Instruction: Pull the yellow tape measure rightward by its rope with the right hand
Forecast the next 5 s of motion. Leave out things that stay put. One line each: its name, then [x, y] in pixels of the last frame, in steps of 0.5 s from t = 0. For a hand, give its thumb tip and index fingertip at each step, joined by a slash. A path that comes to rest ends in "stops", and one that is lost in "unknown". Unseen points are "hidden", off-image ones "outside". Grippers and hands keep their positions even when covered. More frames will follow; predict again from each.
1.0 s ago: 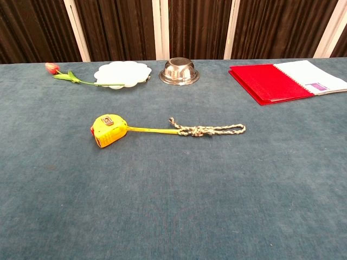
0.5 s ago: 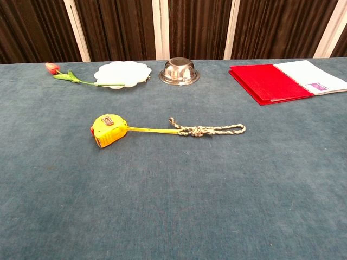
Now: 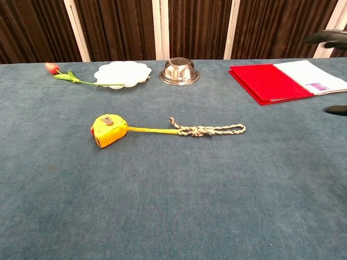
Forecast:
yellow tape measure: [111, 130] [111, 130] [111, 130] [111, 130] [111, 130] [111, 130] [111, 130] [111, 130] [111, 130] [122, 130] [152, 130]
knotted beige rope: [205, 129] [205, 129] [205, 129] [205, 129] [205, 129] [205, 129] [205, 129] [207, 129] [205, 127] [218, 115] [249, 103]
right robot hand: [325, 110]/[305, 41] [246, 118]/[234, 91] [225, 128]/[221, 115] [232, 134]/[230, 125] [236, 135]/[235, 128] [236, 134]/[236, 128] [238, 135]/[237, 129] [239, 135]/[240, 131] [237, 125]/[238, 121] [257, 111]/[258, 108] [289, 94]/[291, 91]

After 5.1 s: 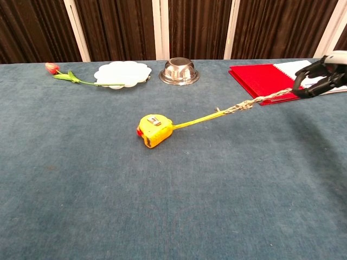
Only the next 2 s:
yellow tape measure: [156, 130] [206, 128] [262, 124] [300, 121] [301, 122]
knotted beige rope: [253, 102] [298, 90] [338, 81] hidden hidden

